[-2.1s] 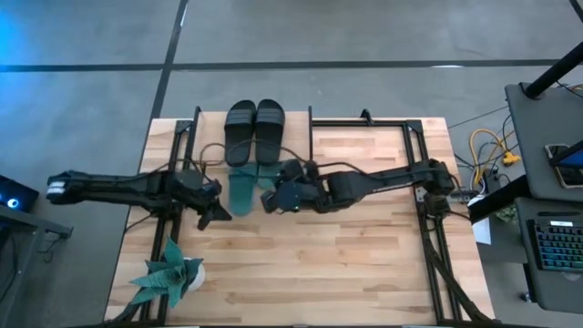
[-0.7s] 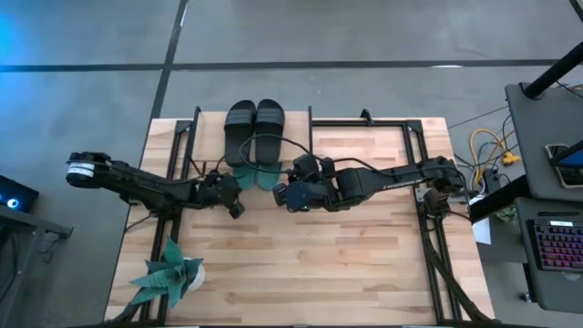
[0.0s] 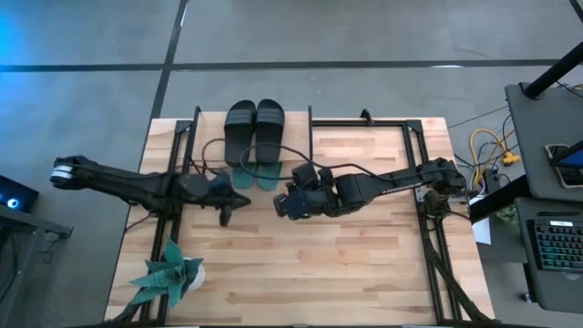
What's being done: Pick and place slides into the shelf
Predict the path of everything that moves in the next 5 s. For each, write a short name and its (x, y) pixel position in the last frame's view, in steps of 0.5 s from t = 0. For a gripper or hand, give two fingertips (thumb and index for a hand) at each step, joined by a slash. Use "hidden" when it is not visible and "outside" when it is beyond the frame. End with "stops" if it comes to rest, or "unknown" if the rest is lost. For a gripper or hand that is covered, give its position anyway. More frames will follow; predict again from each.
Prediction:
robot's left gripper: (252, 201)/(252, 201) (227, 186)/(227, 186) (239, 184)/(239, 184) (236, 204)/(236, 204) (236, 198)/(236, 198) (236, 195)/(236, 195) (236, 195)/(236, 195) (236, 195)/(236, 195) (240, 196)/(240, 196) (241, 176)/(241, 176) (234, 173)/(234, 173)
robot's right gripper: (287, 183)/(287, 183) (280, 204)/(280, 204) (310, 203)/(310, 203) (285, 210)/(285, 210) (272, 198)/(272, 198) (273, 188)/(273, 188) (274, 196)/(274, 196) (276, 188)/(276, 188) (265, 204)/(265, 204) (300, 163)/(300, 163) (340, 160)/(340, 160)

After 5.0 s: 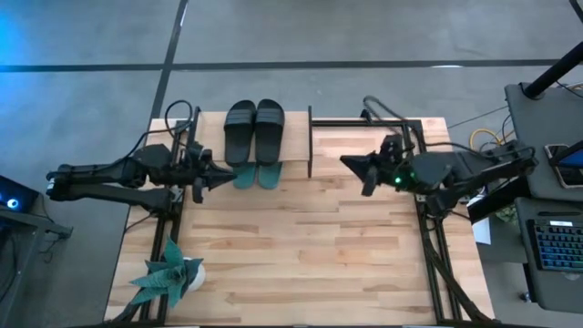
robot's left gripper: (234, 173)/(234, 173) (230, 172)/(230, 172) (224, 173)/(224, 173) (197, 167)/(197, 167) (205, 164)/(205, 164) (213, 165)/(213, 165) (225, 180)/(225, 180) (230, 193)/(230, 193) (231, 192)/(231, 192) stops
robot's right gripper: (340, 160)/(340, 160) (329, 210)/(329, 210) (337, 178)/(337, 178) (357, 182)/(357, 182) (372, 173)/(372, 173) stops

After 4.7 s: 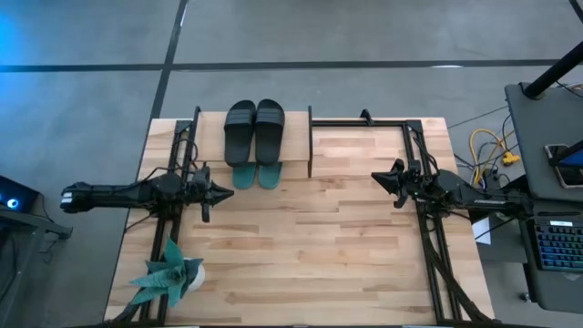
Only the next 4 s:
human hand: outside (512, 321)/(552, 305) (531, 323)/(569, 317) (533, 324)/(563, 315) (531, 325)/(562, 318) stops

